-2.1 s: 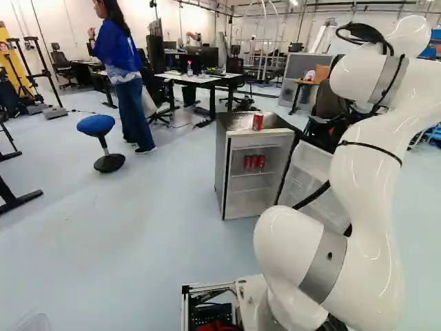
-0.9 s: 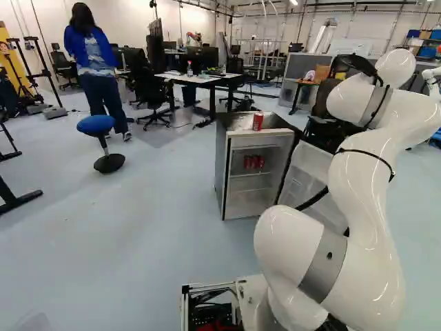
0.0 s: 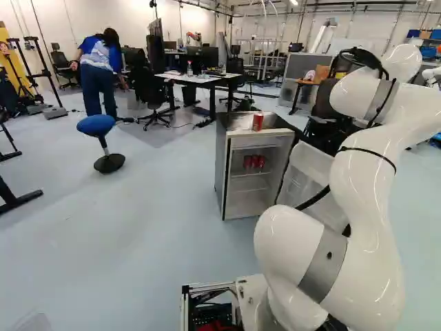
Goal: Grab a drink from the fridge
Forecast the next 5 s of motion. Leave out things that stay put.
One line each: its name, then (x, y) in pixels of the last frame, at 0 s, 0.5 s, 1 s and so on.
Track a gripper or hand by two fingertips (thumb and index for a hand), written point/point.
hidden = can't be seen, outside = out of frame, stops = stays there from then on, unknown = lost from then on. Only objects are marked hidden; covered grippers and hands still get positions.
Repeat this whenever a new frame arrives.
black mini fridge door: (317, 190) (307, 192) (296, 194) (283, 195) (274, 195) (269, 193) (266, 192) (265, 190) stops
grey waste bin: (135, 99) (139, 105) (139, 105) (139, 105) (139, 105) hidden (79, 120) (73, 122) stops
hand on the left: (125, 89)/(128, 91) (130, 94)/(132, 97) (128, 96)/(131, 99) (127, 97)/(130, 99) (122, 96)/(125, 99) (104, 94)/(106, 97) (90, 106)/(92, 109) (84, 110)/(87, 113) (95, 107)/(99, 110) (90, 108)/(94, 113) (94, 106)/(99, 111)
hand on the right: (74, 65)/(72, 68) (77, 64)/(75, 67) (77, 69)/(76, 72) (80, 72)/(79, 75) (86, 75)/(85, 79) (92, 84)/(91, 88) (105, 84)/(104, 88) (112, 83)/(111, 88) stops
robot's right gripper: (324, 154)/(351, 166) (323, 158)/(351, 172) (320, 163)/(349, 178) (320, 170)/(352, 184) (324, 178)/(360, 188) (327, 182)/(363, 185) (324, 181)/(358, 179) (316, 177)/(347, 172) (306, 173)/(334, 165) (297, 173)/(324, 165) (290, 175)/(317, 165)

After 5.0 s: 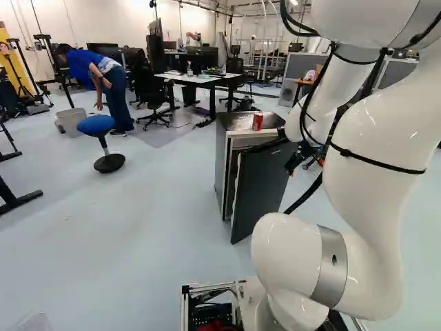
black mini fridge door: (263, 188) (263, 188) (263, 188) (263, 188) (263, 188) (263, 188) (263, 188) (262, 185) (261, 182) (260, 180) (260, 179)
grey waste bin: (73, 122) (74, 123) (77, 125) (79, 126) (80, 127) (81, 128) stops
hand on the left: (94, 106)/(99, 111) (88, 108)/(94, 112) (96, 107)/(102, 111) (102, 103)/(105, 106) (105, 96)/(107, 100) (106, 90)/(108, 94) (108, 86)/(109, 90) (109, 84)/(111, 88) stops
hand on the right: (111, 85)/(110, 89) (113, 84)/(112, 88) (114, 85)/(112, 89) (114, 85)/(113, 90) (113, 85)/(112, 90) (102, 85)/(103, 89) (100, 82)/(102, 86) (106, 81)/(109, 85) stops
robot's right gripper: (290, 175)/(317, 165) (286, 174)/(312, 164) (282, 172)/(307, 161) (279, 169)/(303, 158) (276, 167)/(299, 156) (273, 164)/(295, 153) (269, 161)/(290, 150) (265, 158)/(285, 147) (262, 156)/(282, 145) stops

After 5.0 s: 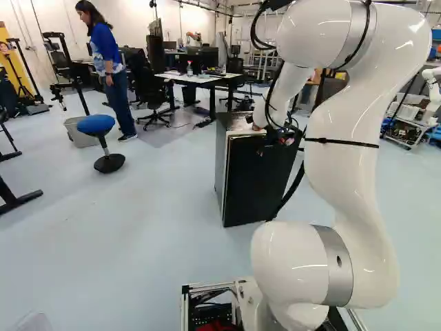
grey waste bin: (83, 131) (83, 131) (83, 131) (83, 131) (83, 131) (83, 131) (86, 129) (94, 126) (103, 112) (104, 100) (106, 89)
hand on the left: (110, 83)/(111, 87) (103, 81)/(105, 85) (102, 82)/(104, 87) (99, 87)/(101, 91) (93, 104)/(98, 108) (93, 113)/(97, 116) (96, 112)/(99, 115) (101, 108)/(104, 111) (101, 93)/(103, 96) (102, 83)/(105, 85) (104, 76)/(106, 78)
hand on the right: (107, 83)/(110, 87) (109, 83)/(111, 87) (109, 83)/(111, 88) (109, 86)/(112, 90) (121, 93)/(123, 97) (127, 96)/(129, 100) (127, 96)/(130, 100) (125, 95)/(127, 99) (124, 91)/(126, 95) (112, 89)/(112, 93) (103, 86)/(104, 90)
robot's right gripper: (260, 154)/(279, 143) (258, 152)/(277, 141) (256, 150)/(275, 139) (257, 152)/(276, 141) (251, 147)/(271, 136) (243, 139)/(265, 130) (242, 128)/(266, 125) (246, 123)/(271, 123) (245, 123)/(269, 123) stops

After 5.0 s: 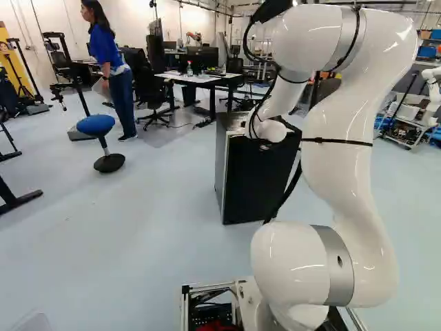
grey waste bin: (106, 89) hidden hidden hidden (130, 102) (139, 105) stops
hand on the left: (104, 76)/(106, 78) outside outside outside outside (130, 98)/(134, 101) outside (93, 78)/(94, 82) (86, 86)/(87, 90) (79, 100)/(78, 104) (77, 122)/(75, 128)
hand on the right: (103, 86)/(104, 90) (105, 85)/(107, 89) (97, 85)/(99, 89) (97, 79)/(99, 83) (92, 76)/(94, 80) (91, 76)/(93, 81) (103, 76)/(106, 80) (117, 79)/(120, 83) (122, 83)/(124, 87) (108, 95)/(111, 100) (100, 122)/(111, 129)
robot's right gripper: (245, 123)/(267, 124) (246, 121)/(267, 122) (251, 121)/(260, 121) (252, 115)/(261, 116) (253, 112)/(262, 112) (252, 112)/(261, 113) (249, 114)/(258, 114) (244, 119)/(254, 119) (240, 129)/(250, 129) (237, 139)/(248, 139) (236, 147)/(248, 146)

